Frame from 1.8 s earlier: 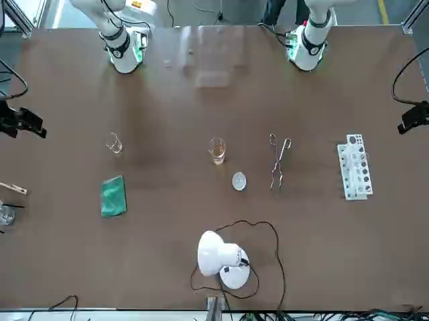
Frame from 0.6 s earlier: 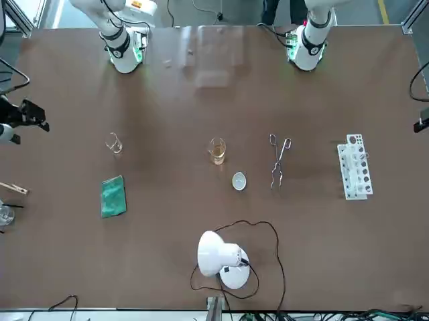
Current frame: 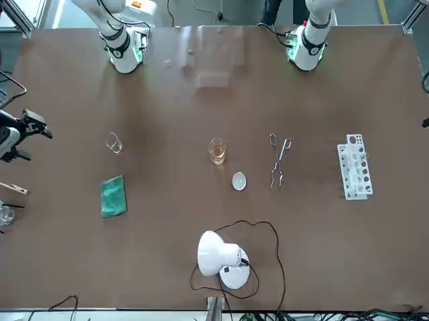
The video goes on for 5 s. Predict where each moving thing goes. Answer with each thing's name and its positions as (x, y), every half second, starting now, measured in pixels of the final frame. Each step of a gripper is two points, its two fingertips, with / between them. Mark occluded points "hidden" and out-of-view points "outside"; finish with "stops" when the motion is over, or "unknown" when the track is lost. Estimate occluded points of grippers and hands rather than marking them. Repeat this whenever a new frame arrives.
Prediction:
left gripper: (52, 138)/(30, 159) (59, 133)/(47, 160) (68, 134)/(60, 160) (81, 135)/(75, 159) (92, 133)/(88, 156) (101, 133)/(97, 155) (105, 131)/(102, 153) (109, 130)/(107, 152) (111, 131)/(109, 154) (112, 133)/(111, 156) (114, 134)/(114, 157)
right gripper: (423, 126)/(428, 150) (426, 133)/(428, 164) (412, 138)/(419, 168) (394, 140)/(399, 169) (381, 147)/(386, 173) (368, 153)/(374, 177) (362, 152)/(367, 175) (357, 152)/(360, 172) (356, 153)/(359, 169) (358, 154)/(359, 166) (359, 154)/(360, 165)

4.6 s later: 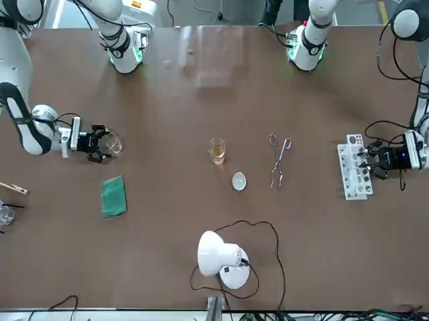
small clear glass beaker: (114, 143) (114, 143) (114, 143) (114, 143) (114, 143) (114, 143) (113, 144) (113, 144) (113, 144) (119, 146) (127, 148)
glass test tube: (361, 159) (361, 159) (361, 159) (361, 159) (363, 158) (367, 157) (372, 155) (346, 172) (310, 175) (273, 172) (242, 161)
left gripper: (113, 133)/(112, 156) (115, 134)/(114, 157) (116, 135)/(117, 158) (118, 136)/(119, 159) (120, 137)/(121, 158) (122, 139)/(122, 156) (123, 140)/(123, 154) (121, 142)/(121, 152) (121, 142)/(122, 152) (127, 144)/(127, 154) (135, 146)/(135, 157)
right gripper: (358, 154)/(359, 166) (359, 154)/(360, 164) (359, 154)/(361, 163) (361, 153)/(362, 161) (364, 150)/(365, 158) (369, 147)/(371, 155) (375, 144)/(377, 153) (343, 162)/(343, 172) (304, 169)/(304, 178) (266, 167)/(265, 175) (233, 157)/(234, 165)

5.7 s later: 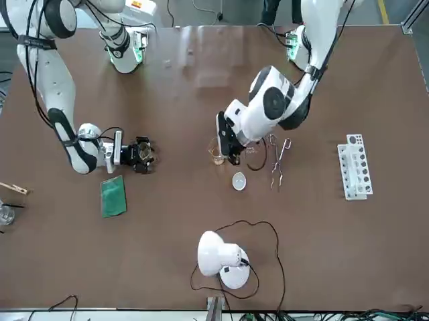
small clear glass beaker: (146, 152) (152, 153) (158, 154) stops
glass test tube: (237, 151) (237, 146) (237, 143) (238, 144) (240, 146) (239, 142) stops
left gripper: (154, 150)/(154, 160) (161, 151)/(160, 161) (166, 152)/(166, 162) (168, 153)/(167, 163) stops

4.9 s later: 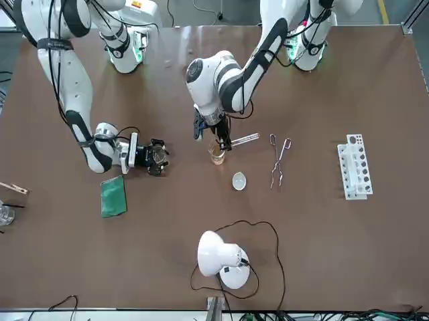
small clear glass beaker: (160, 155) (162, 155) (166, 155) (173, 153) (183, 146) (195, 140) (206, 132) (214, 124) (217, 122) (219, 121) (222, 120)
glass test tube: (241, 141) (241, 140) (253, 163) (292, 192) (329, 196) (350, 179) (362, 163) (367, 158) stops
left gripper: (170, 153)/(169, 164) (172, 153)/(171, 163) (176, 152)/(175, 162) (182, 149)/(181, 160) (192, 142)/(192, 153) (205, 138)/(204, 149) (215, 129)/(214, 139) (223, 121)/(221, 131) (227, 117)/(225, 128) (229, 115)/(227, 125) (232, 112)/(230, 123)
right gripper: (227, 141)/(229, 148) (227, 142)/(229, 149) (241, 164)/(243, 172) (280, 191)/(282, 198) (318, 195)/(320, 203) (347, 176)/(349, 184) (361, 155)/(362, 164) (367, 150)/(369, 158) (369, 148)/(371, 156) stops

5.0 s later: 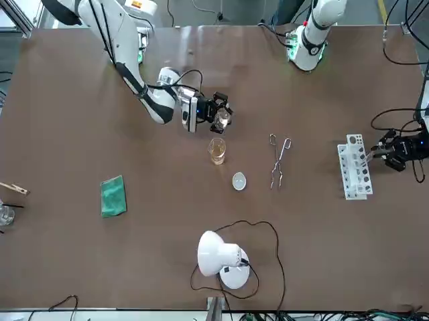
small clear glass beaker: (222, 120) (223, 121) (223, 123) (223, 124) (223, 125) (223, 125) (223, 126) (222, 128) (222, 129) (221, 132) (220, 134)
glass test tube: (369, 157) (367, 157) (365, 156) (363, 158) stops
left gripper: (232, 112)/(230, 123) (233, 114)/(231, 124) (233, 116)/(231, 125) (233, 117)/(231, 125) (233, 117)/(231, 126) (234, 119)/(232, 126) (233, 120)/(231, 126) (233, 121)/(231, 128) (233, 123)/(231, 128) (232, 125)/(231, 130) (232, 127)/(230, 132)
right gripper: (371, 148)/(373, 156) (369, 148)/(371, 156) (367, 148)/(369, 156) (364, 151)/(366, 159) (362, 154)/(364, 161) (359, 156)/(361, 164) (359, 154)/(362, 169) (367, 147)/(372, 171) (380, 141)/(386, 170) (381, 142)/(387, 174) (373, 145)/(380, 178)

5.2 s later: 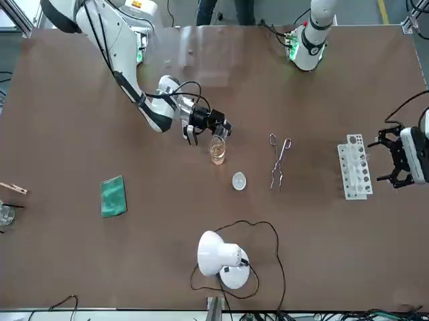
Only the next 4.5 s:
right gripper: (368, 146)/(377, 179) (365, 146)/(384, 173) (372, 144)/(400, 156) (381, 139)/(411, 145) (380, 134)/(411, 138) (379, 132)/(411, 135) (379, 130)/(411, 133) (378, 129)/(411, 132) (380, 133)/(412, 133) (382, 134)/(414, 134)

